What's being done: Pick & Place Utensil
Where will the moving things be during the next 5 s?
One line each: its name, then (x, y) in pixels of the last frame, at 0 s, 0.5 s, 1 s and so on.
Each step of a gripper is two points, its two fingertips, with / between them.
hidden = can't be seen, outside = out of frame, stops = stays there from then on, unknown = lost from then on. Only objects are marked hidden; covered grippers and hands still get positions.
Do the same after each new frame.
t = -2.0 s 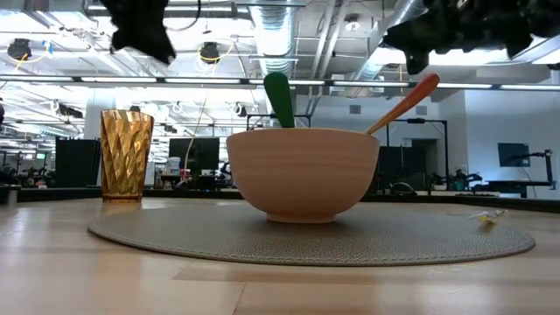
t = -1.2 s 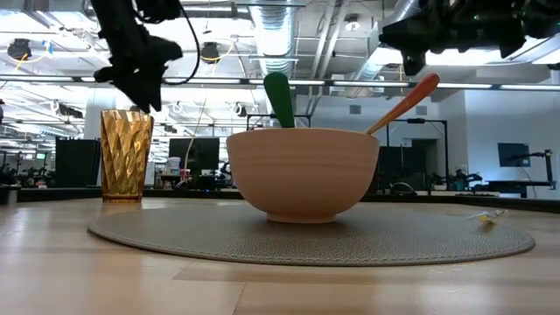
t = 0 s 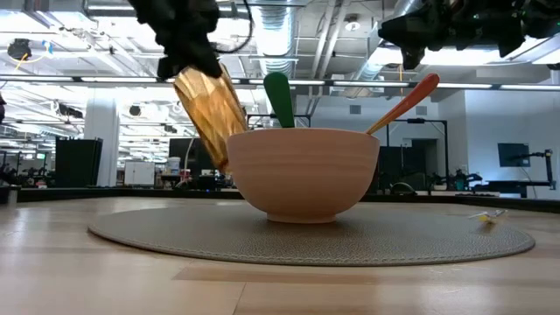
amber faceted cup: (215, 118) (251, 135) (248, 152) (256, 152) (255, 152) (255, 152) (255, 152) (260, 152) stops
yellow wrapped straw: (487, 218) (487, 218) (490, 218) (490, 218) (490, 218) (490, 218) (490, 218) (501, 213) (492, 187) (449, 130) (368, 38)
round grey placemat: (311, 234) (311, 234) (312, 234) (312, 234) (312, 234) (312, 234) (312, 234) (320, 236) (326, 236) stops
robot's left gripper: (219, 75)/(219, 75) (251, 105)/(251, 105) (253, 114)/(254, 112) (262, 107)/(264, 103) (270, 68)/(271, 59) outside stops
robot's right gripper: (381, 27)/(378, 32) (381, 21)/(378, 26) (369, 39)/(366, 44) (366, 32)/(360, 43) (399, 65)/(387, 78) (538, 131)/(499, 142) (515, 223)/(484, 219) (510, 218)/(506, 218) (485, 187)/(483, 187) (411, 107)/(411, 108) outside

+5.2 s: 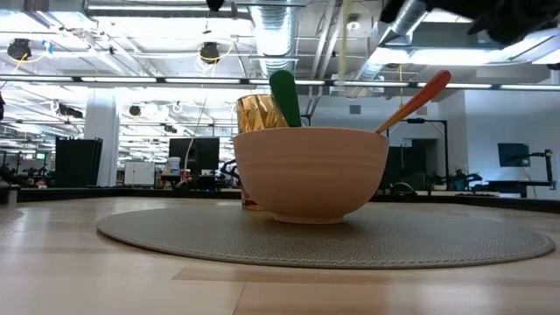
yellow wrapped straw: (346, 13) (291, 9) (270, 16) (264, 79) (248, 103) stops
robot's left gripper: outside outside outside outside outside outside (164, 21)/(164, 12) (150, 42)/(150, 33) (154, 69)/(155, 61) (159, 81)/(159, 73) (161, 89)/(161, 82)
robot's right gripper: outside outside outside outside/(271, 3) outside outside (440, 18)/(431, 31) (477, 20)/(457, 37) (468, 37)/(449, 55) (468, 44)/(449, 61) (468, 45)/(448, 62)

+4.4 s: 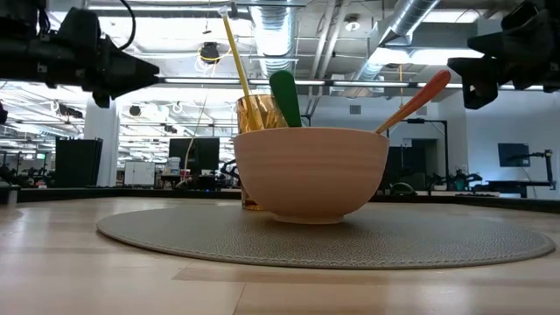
robot's left gripper: (158, 79)/(159, 71) (161, 88)/(161, 81) stops

